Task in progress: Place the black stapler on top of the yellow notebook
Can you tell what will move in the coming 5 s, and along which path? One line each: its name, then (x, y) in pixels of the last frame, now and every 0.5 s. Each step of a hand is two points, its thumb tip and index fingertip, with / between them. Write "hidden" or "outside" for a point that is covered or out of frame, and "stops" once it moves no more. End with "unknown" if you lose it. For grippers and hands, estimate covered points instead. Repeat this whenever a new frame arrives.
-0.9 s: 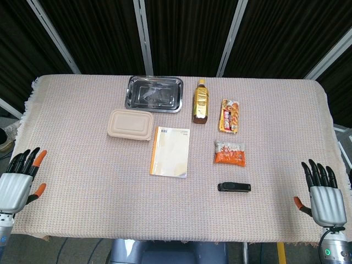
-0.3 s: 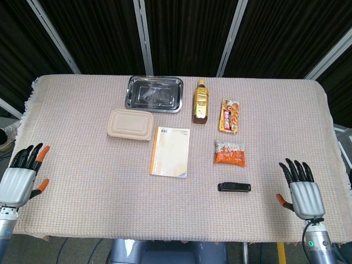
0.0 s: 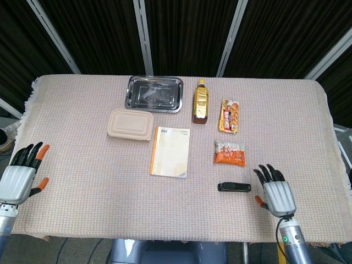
black stapler: (234, 187) (234, 187) (234, 187) (234, 187) (228, 187) (207, 186) (179, 180) (165, 175) (161, 171) (166, 166) (169, 164)
left robot hand: (47, 178)/(48, 145) (47, 178)/(48, 145) (46, 178)/(47, 144) (46, 178)/(47, 144) (46, 178)/(47, 145) (46, 179)/(46, 145) (44, 177)/(44, 144) (42, 176)/(41, 142) stops
right robot hand: (256, 196)/(254, 170) (240, 198)/(237, 175) (231, 193)/(229, 178) (230, 194)/(228, 178) (224, 195)/(222, 178) (203, 193)/(199, 177) (174, 184)/(168, 170) (159, 179)/(153, 164) (155, 175)/(149, 160) (159, 170)/(153, 155) (162, 168)/(156, 154)

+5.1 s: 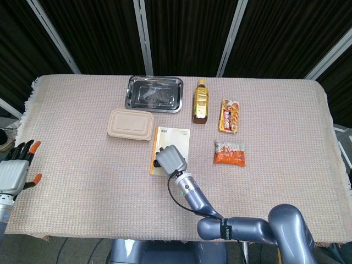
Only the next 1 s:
right robot hand: (162, 168)/(157, 153) (161, 167)/(150, 145) (184, 164)/(173, 139)

